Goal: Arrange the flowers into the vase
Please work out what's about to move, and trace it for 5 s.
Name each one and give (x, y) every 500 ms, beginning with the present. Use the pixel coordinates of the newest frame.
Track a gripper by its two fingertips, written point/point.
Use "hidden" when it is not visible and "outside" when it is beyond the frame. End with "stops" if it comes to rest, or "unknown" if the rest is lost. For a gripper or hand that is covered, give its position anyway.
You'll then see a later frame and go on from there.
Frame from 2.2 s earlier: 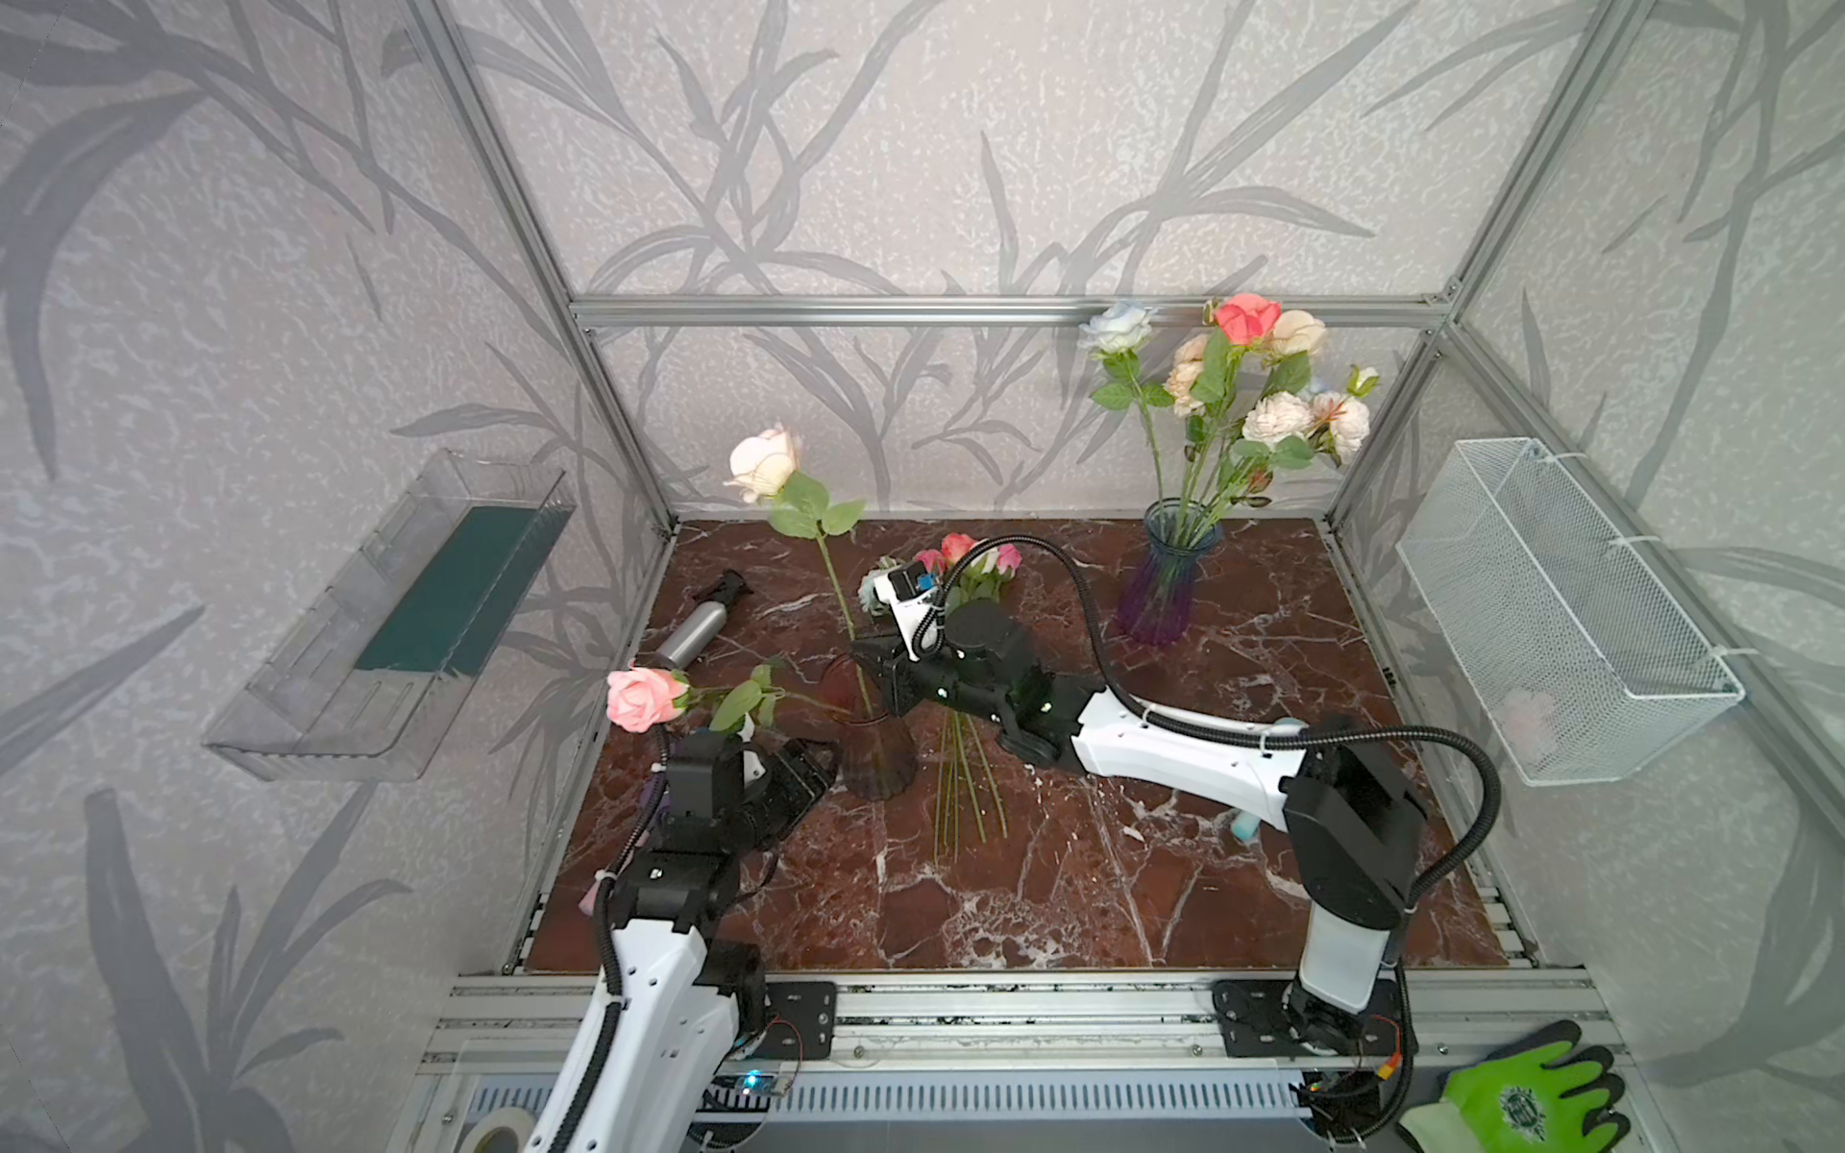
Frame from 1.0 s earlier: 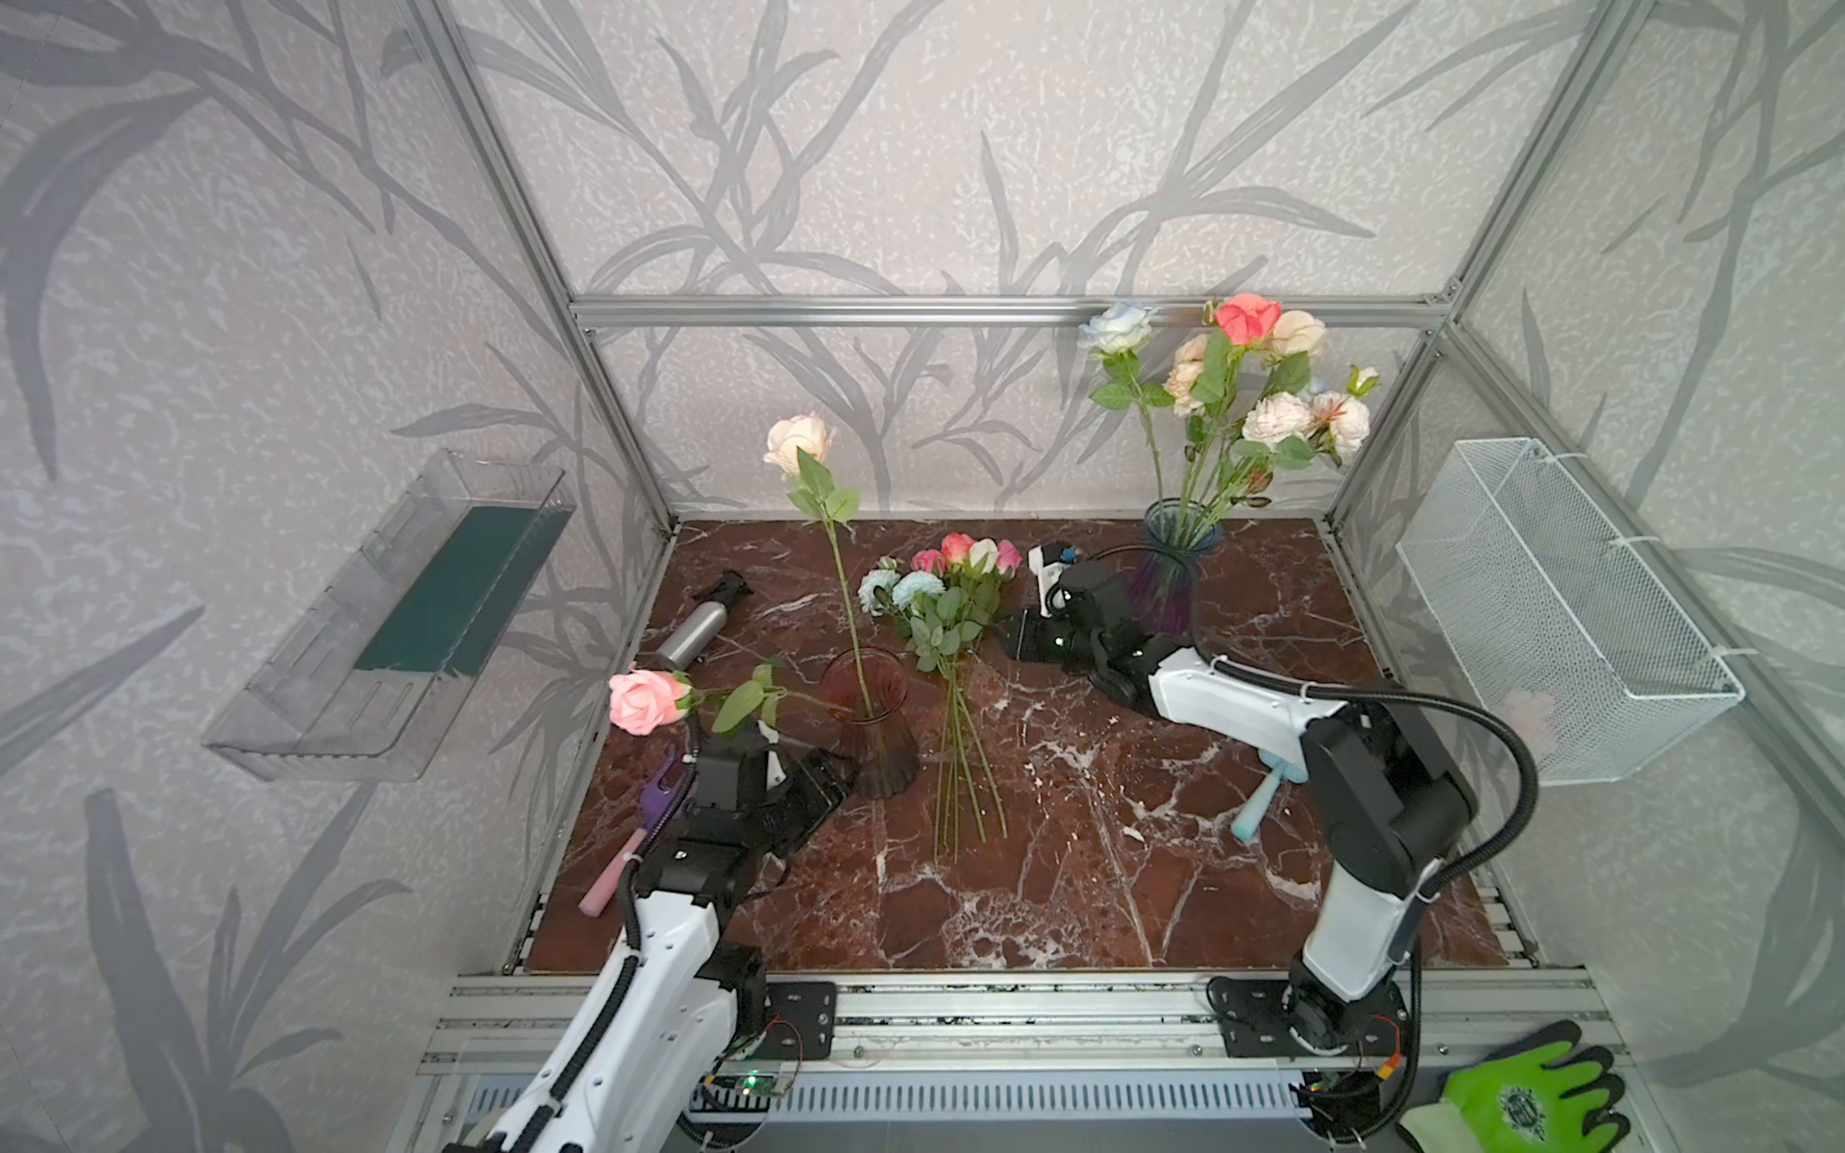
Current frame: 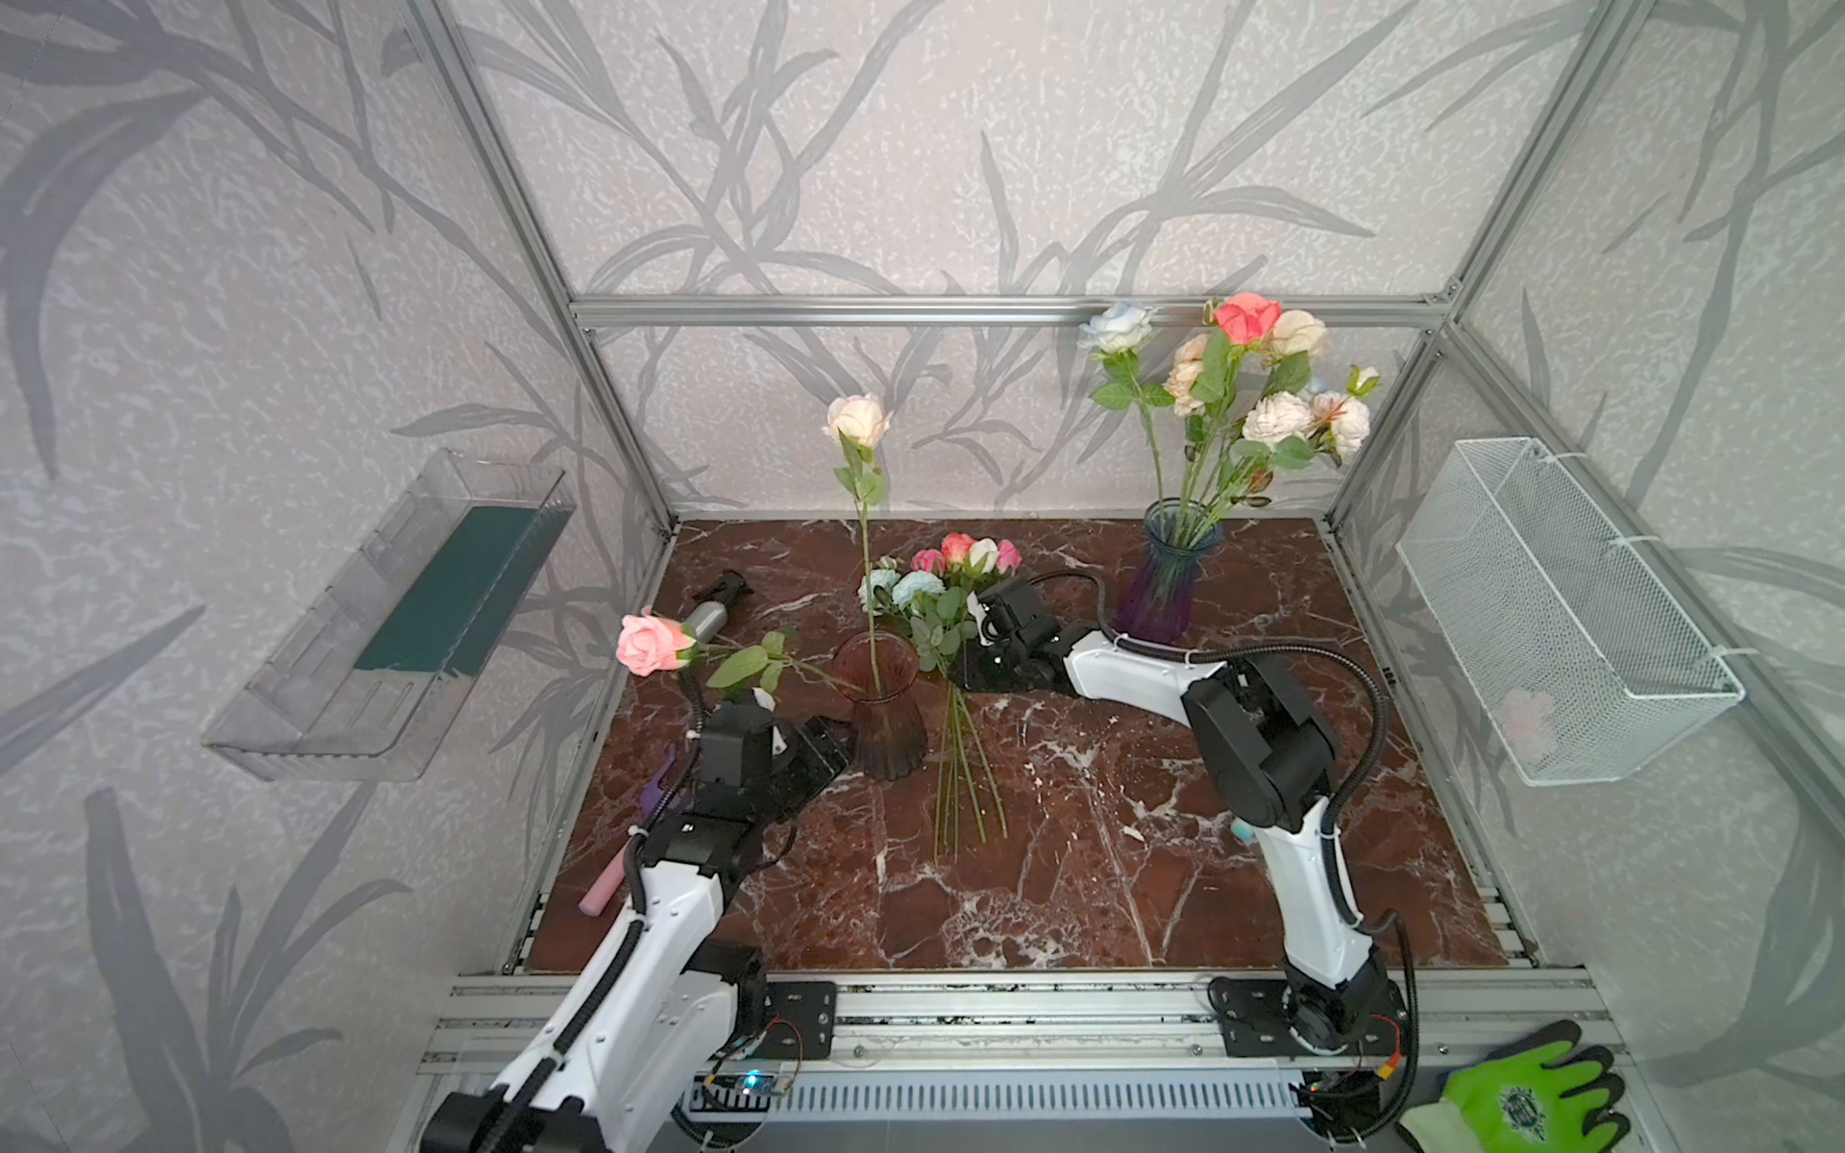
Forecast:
white rose: (966, 651) (966, 651) (966, 651) (966, 651) (966, 651) (964, 646) (961, 638) (982, 586) (974, 478) (934, 352) (864, 481)
robot's left gripper: (822, 760)/(855, 728) (809, 778)/(843, 747) (809, 784)/(844, 752) (809, 781)/(845, 749) (809, 779)/(845, 748) (809, 780)/(844, 748) (809, 780)/(844, 748) (807, 780)/(843, 749) (798, 769)/(835, 741) stops
robot's right gripper: (946, 674)/(960, 675) (947, 675)/(952, 675) (987, 681)/(987, 681) (956, 693)/(969, 692) (940, 715)/(954, 713) (940, 715)/(948, 715) (956, 706)/(958, 706) (982, 666)/(983, 666) (978, 572)/(979, 571) (882, 503)/(883, 502) (867, 605)/(869, 604)

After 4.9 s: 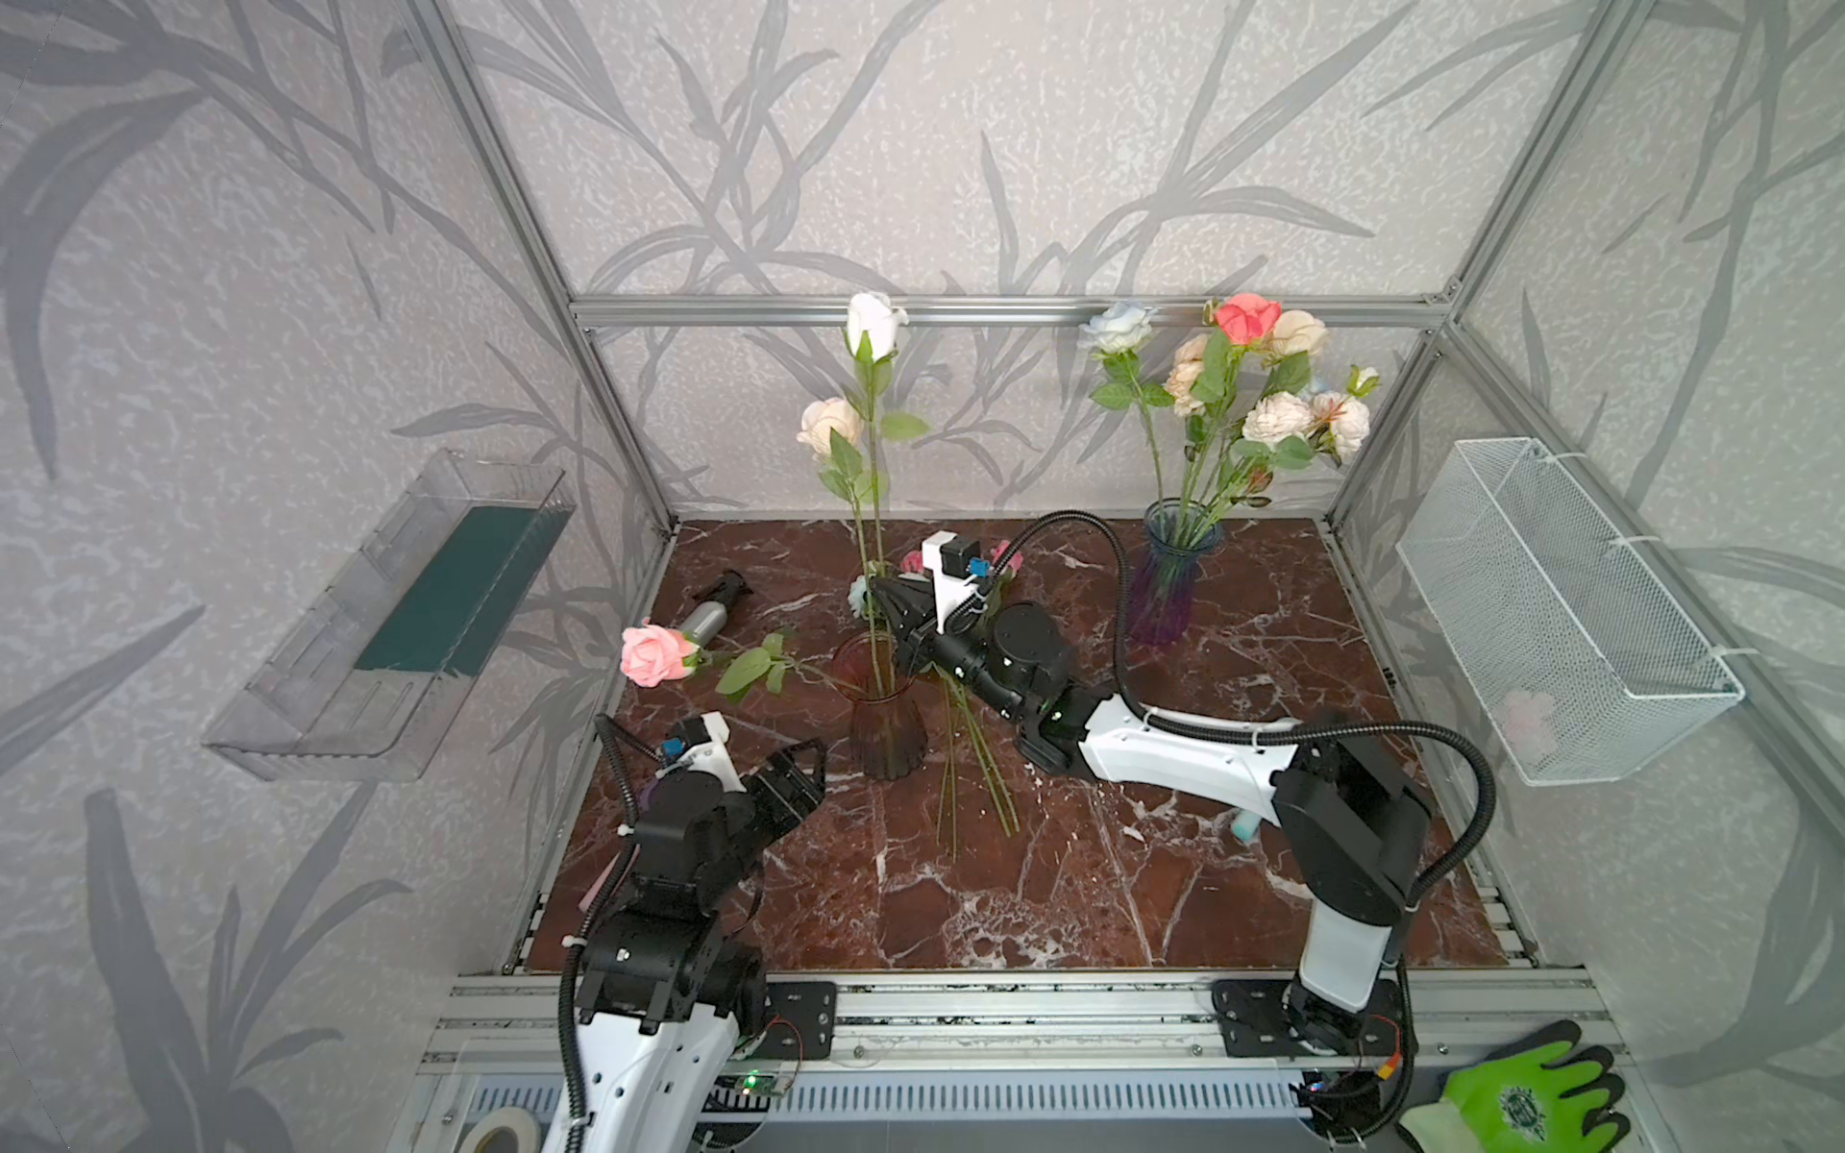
white rose: (876, 464) (816, 551) (807, 566) stops
coral red rose: (951, 651) (951, 651) (951, 651) (951, 651) (951, 651) (949, 648) (949, 649) (973, 637) (1030, 576) (1016, 501) (973, 391)
deep pink rosebud: (974, 660) (974, 660) (974, 660) (974, 660) (974, 659) (971, 658) (969, 661) (982, 664) (1018, 667) stops
robot's left gripper: (786, 771)/(823, 744) (790, 769)/(826, 740) (794, 772)/(830, 743) (808, 815)/(840, 784) (825, 810)/(855, 780) (827, 807)/(857, 777) (823, 803)/(854, 773) (822, 802)/(853, 772) (830, 782)/(860, 754) (809, 759)/(845, 736) (726, 742)/(770, 717)
robot's right gripper: (870, 583)/(871, 582) (856, 658)/(875, 642) (909, 655)/(933, 635) (994, 611)/(1010, 610) (955, 674)/(971, 673) (951, 671)/(958, 671) (946, 673)/(953, 675) (986, 672)/(987, 673) (1020, 625)/(1021, 625) (994, 598)/(995, 598) (944, 506)/(946, 505)

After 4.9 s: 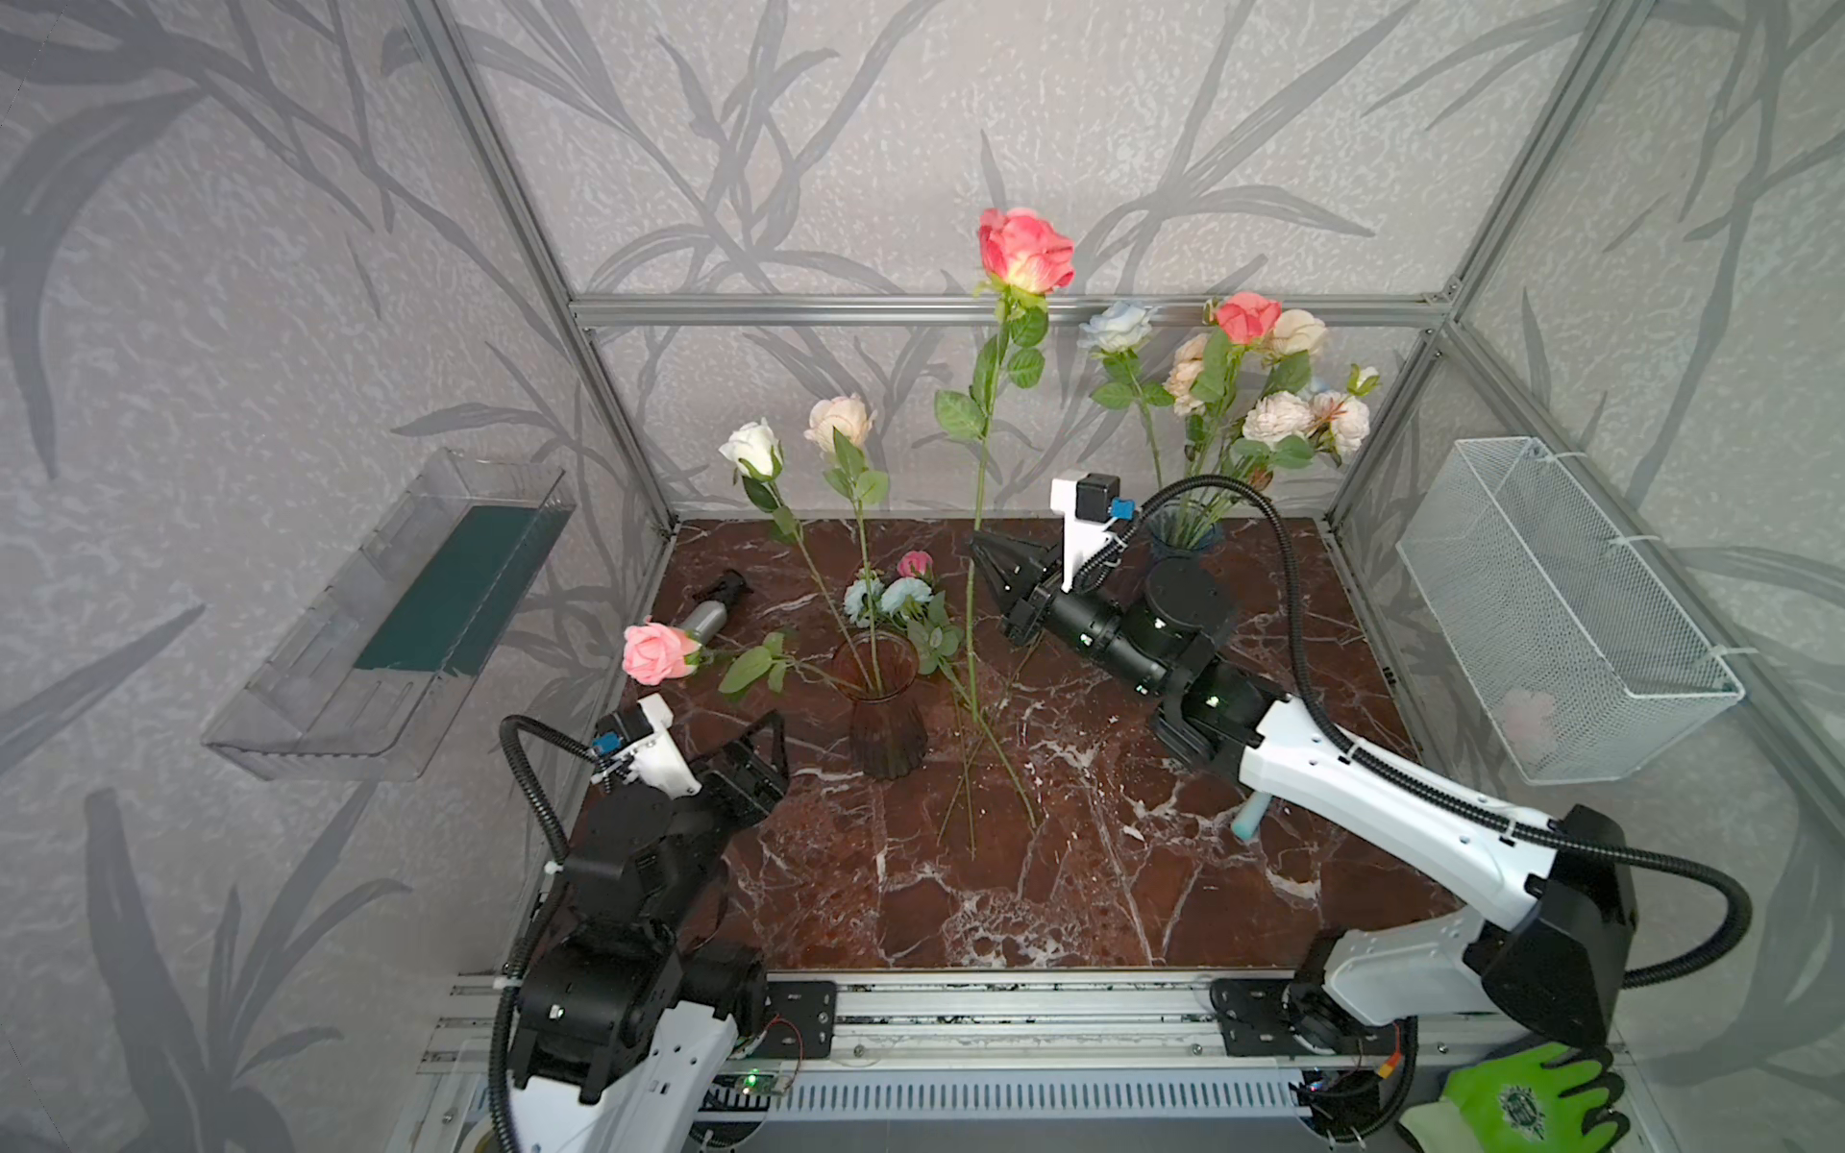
coral red rose: (995, 404) (913, 355) (892, 473) (884, 533) stops
light blue flower sprig: (934, 663) (934, 663) (934, 663) (934, 663) (934, 663) (934, 663) (934, 663) (934, 663) (942, 657) (981, 630) (1004, 582)
robot's left gripper: (737, 740)/(780, 716) (736, 761)/(778, 734) (761, 773)/(799, 745) (774, 766)/(810, 739) (783, 765)/(818, 738) (816, 793)/(844, 766) (856, 818)/(886, 794) (863, 815)/(893, 793) (862, 815)/(893, 793) (858, 804)/(890, 782) (851, 793)/(884, 772)
robot's right gripper: (966, 538)/(967, 537) (881, 492)/(882, 491) (879, 598)/(881, 597) (866, 639)/(879, 630) (878, 652)/(897, 638) (1006, 648)/(1031, 644) (967, 683)/(982, 678) (964, 721)/(972, 717) (976, 711)/(977, 711) (1015, 700)/(1016, 700) (1025, 665)/(1027, 665)

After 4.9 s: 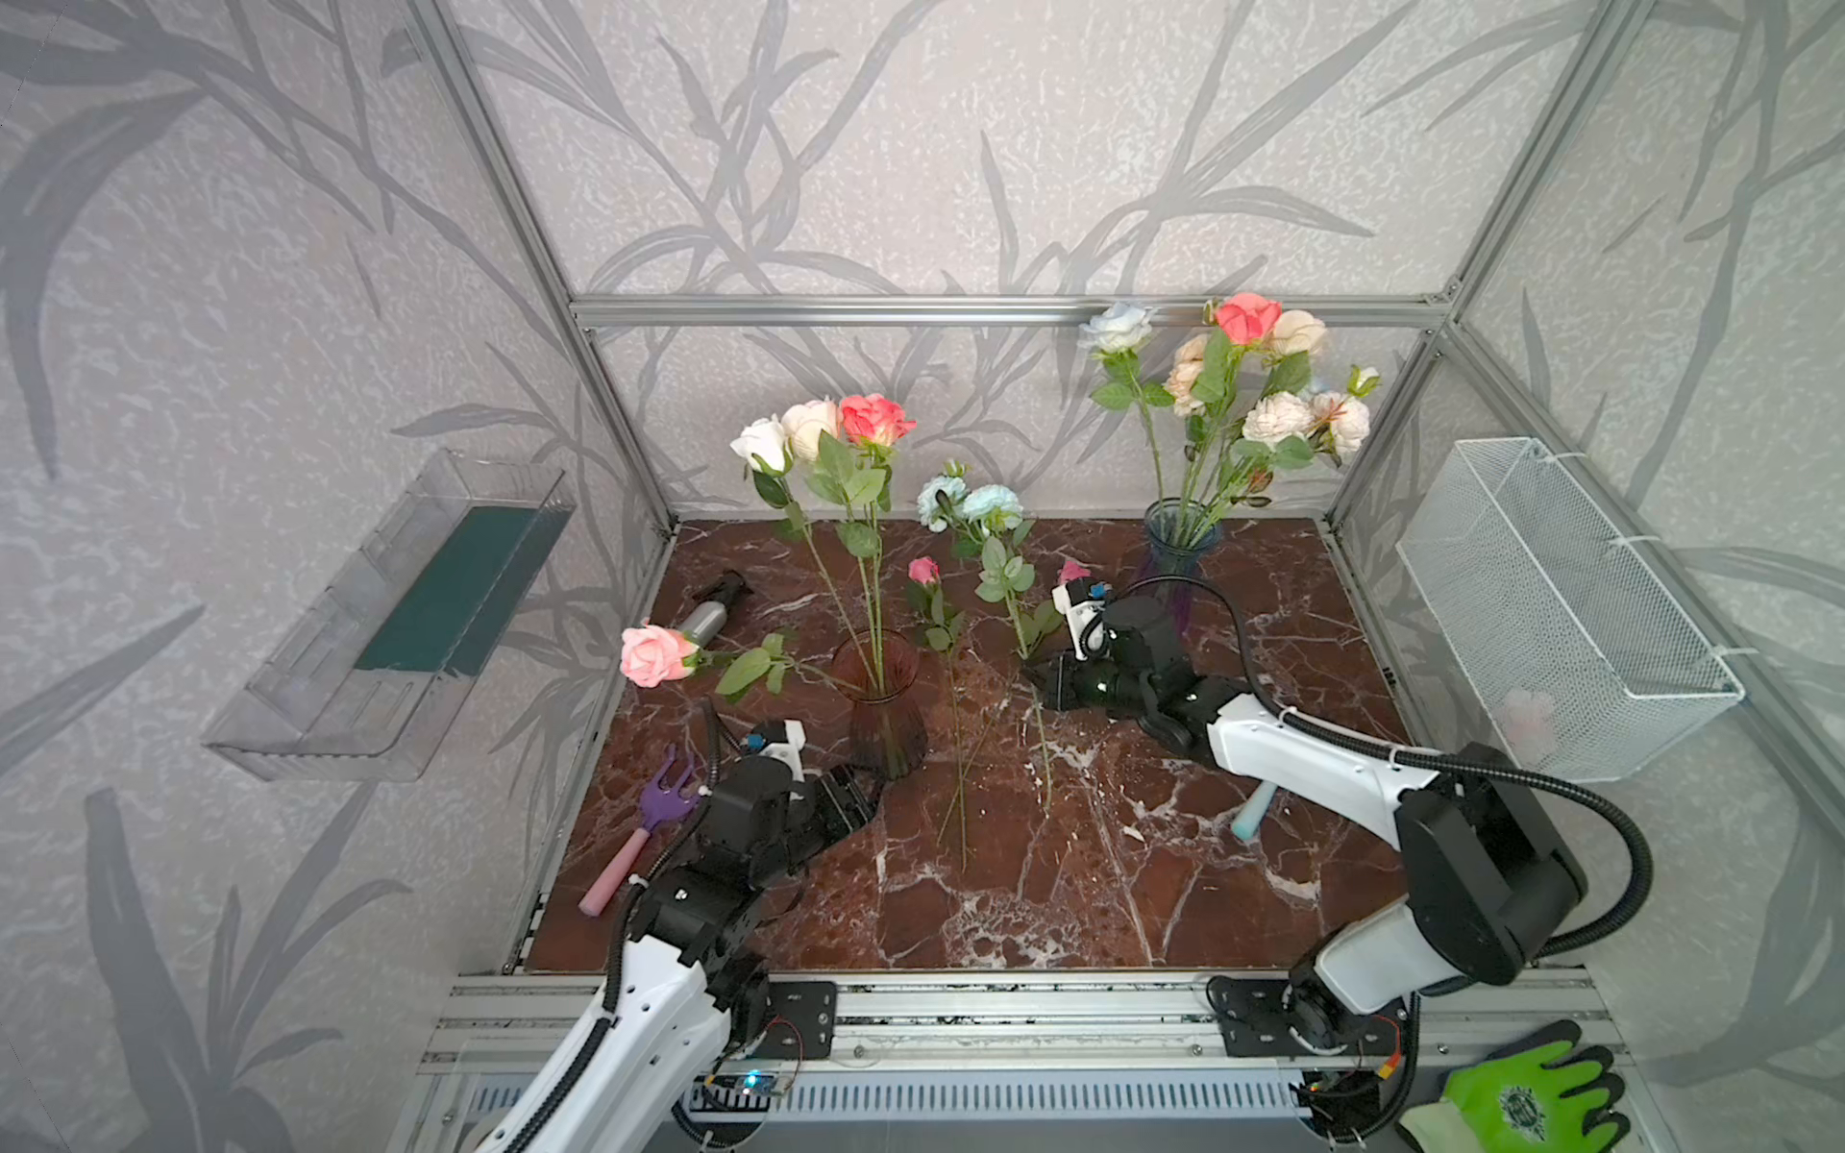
light blue flower sprig: (1003, 585) (1013, 558) (1018, 506) (1006, 353) (872, 401) (827, 490) (841, 634) (813, 681) (791, 694) stops
pale pink rose: (735, 675) (735, 675) (735, 675) (735, 675) (735, 675) (735, 675) (730, 672) (734, 637) (736, 613) stops
robot's left gripper: (852, 795)/(885, 774) (821, 779)/(856, 757) (796, 775)/(831, 748) (782, 763)/(819, 738) (771, 783)/(809, 757) (772, 784)/(810, 758) (777, 786)/(815, 760) (785, 781)/(823, 755) (802, 769)/(842, 743) (790, 801)/(831, 775) (794, 811)/(836, 783)
robot's right gripper: (1022, 667)/(1024, 667) (1043, 661)/(1045, 661) (1038, 647)/(1040, 646) (999, 538)/(1001, 537) (892, 539)/(894, 538) (870, 616)/(871, 614) (848, 662)/(862, 649) (870, 649)/(887, 634) (936, 636)/(954, 625) (956, 656)/(980, 649) (936, 678)/(952, 671)

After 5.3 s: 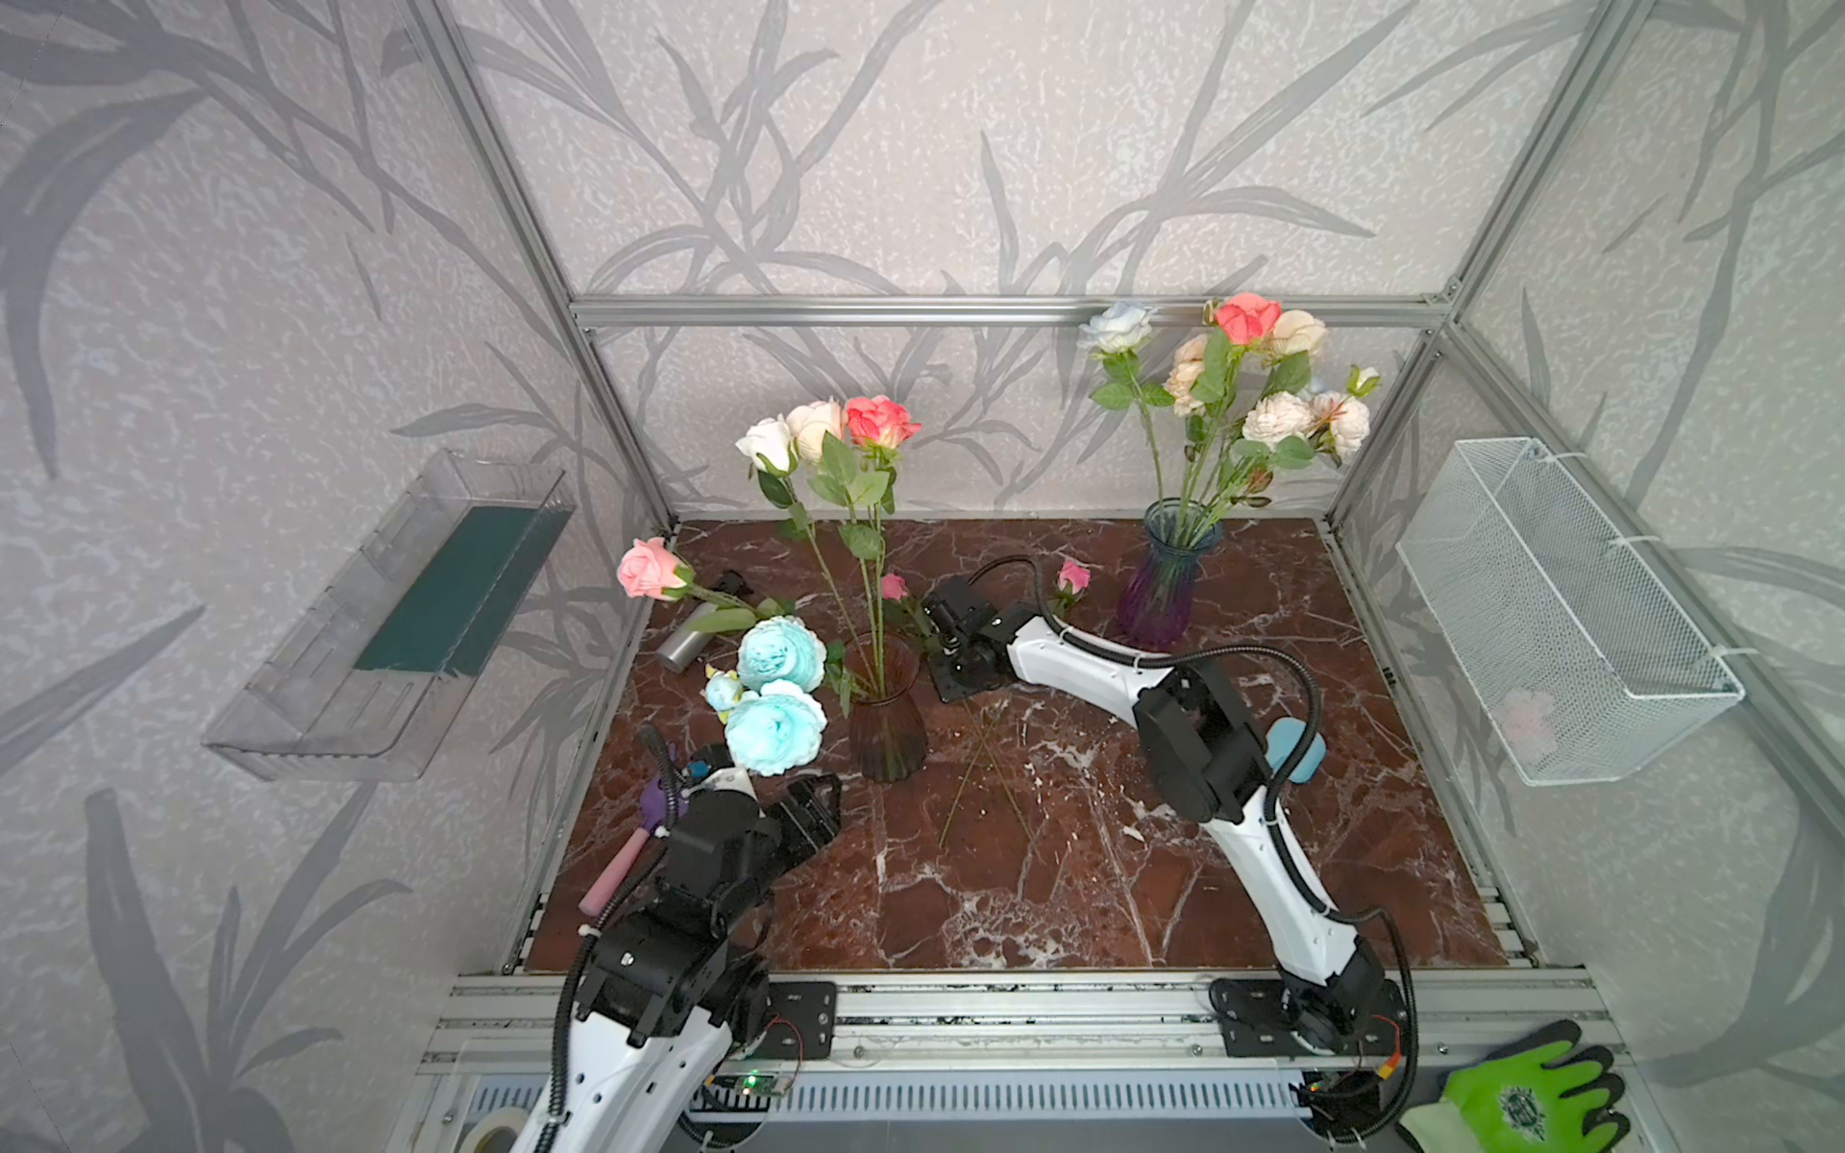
deep pink rosebud: (949, 683) (960, 640) (1015, 614) (1034, 559) (1022, 432) (927, 449) (906, 532) (926, 569) (950, 577) stops
robot's right gripper: (951, 680)/(953, 679) (958, 639)/(959, 639) (1012, 627)/(1013, 627) (1020, 609)/(1021, 609) (1011, 456)/(1012, 456) (909, 492)/(910, 491) (896, 569)/(905, 564) (883, 588)/(900, 579) (886, 623)/(918, 606) (899, 634)/(941, 608) (980, 690)/(1023, 669)

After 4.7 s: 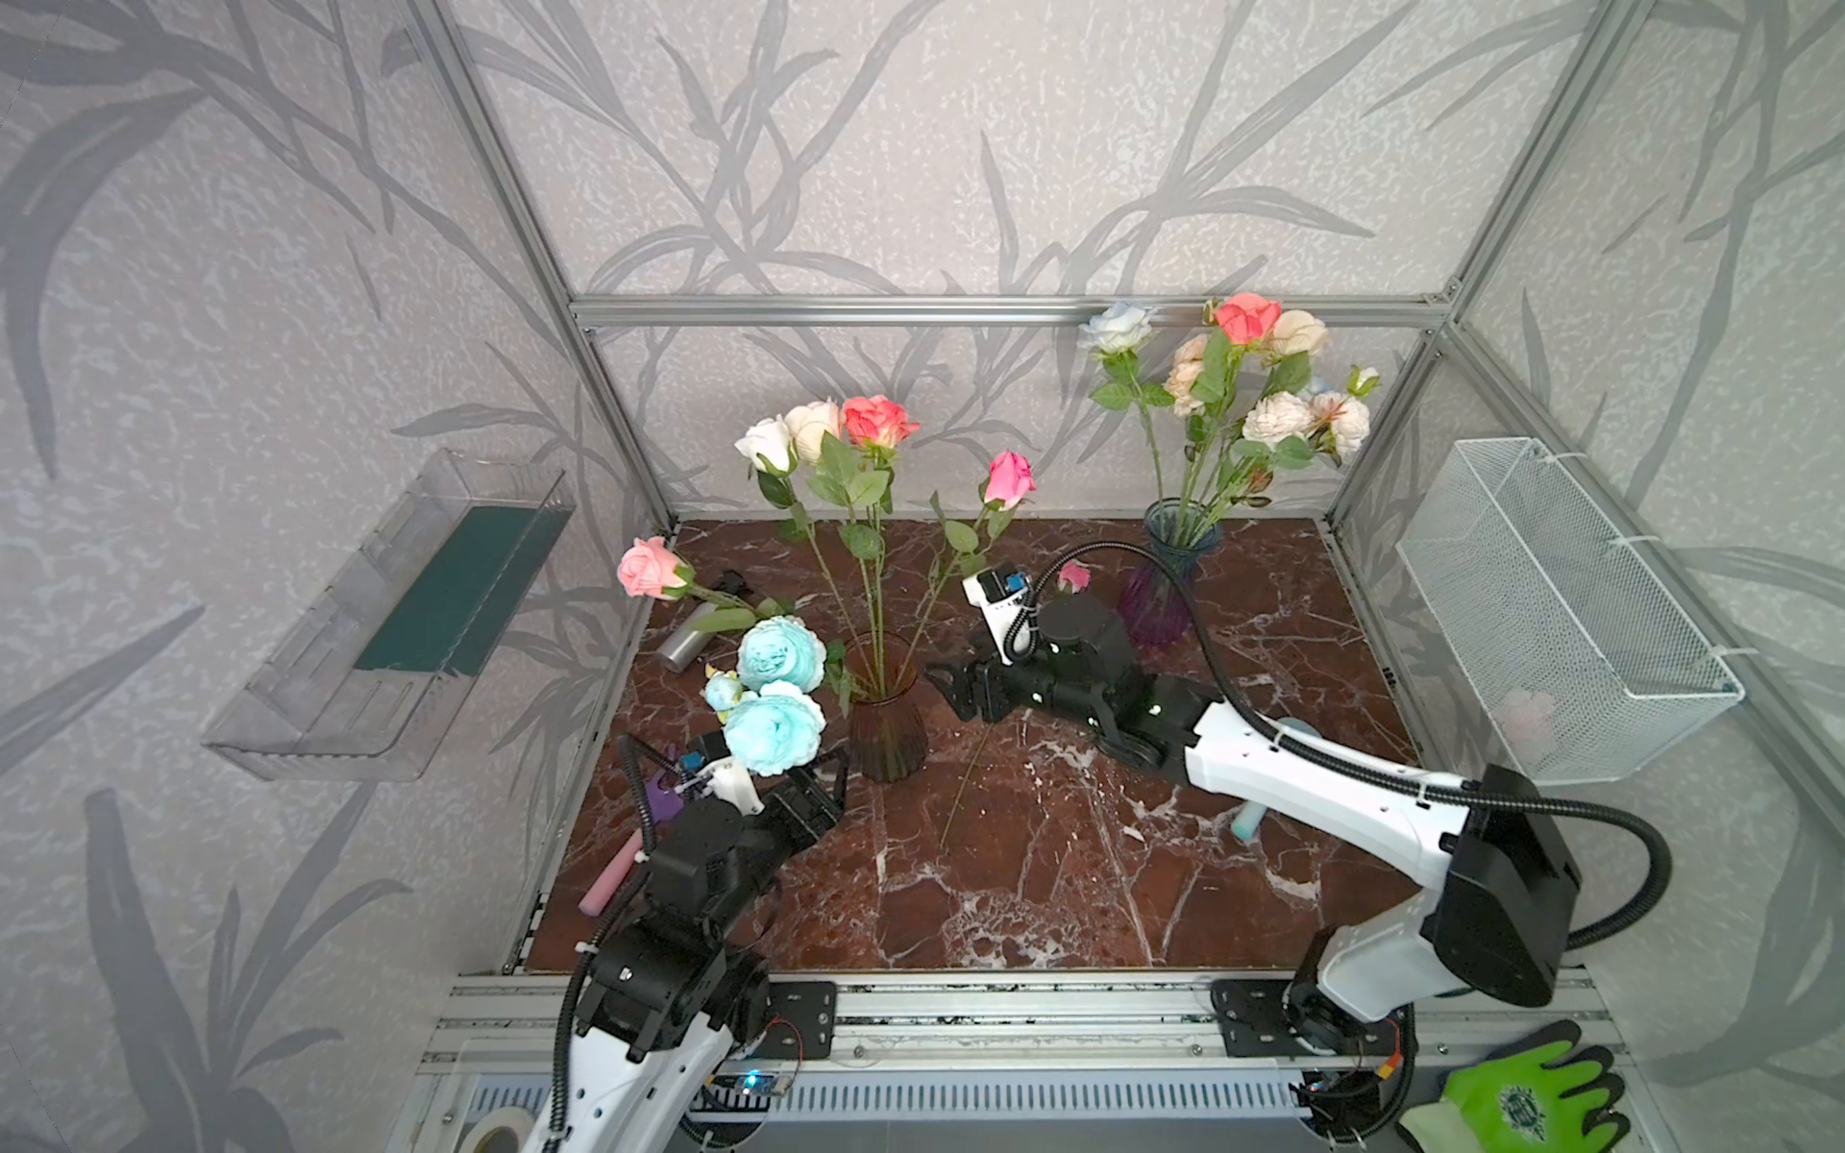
deep pink rosebud: (1018, 669) (1018, 669) (1018, 669) (1020, 673) (1026, 680) (1037, 680) (1038, 680) (1042, 680) (1057, 680) (1074, 626) (1091, 559)
robot's right gripper: (924, 667)/(965, 639) (1027, 663)/(1059, 659) (1013, 655)/(1043, 656) (1017, 673)/(1035, 673) (1028, 682)/(1029, 682) (1031, 672)/(1031, 672) (1024, 652)/(1049, 652) (1043, 666)/(1049, 666) (1053, 669)/(1053, 669) (1054, 638)/(1054, 638) (1053, 590)/(1053, 590)

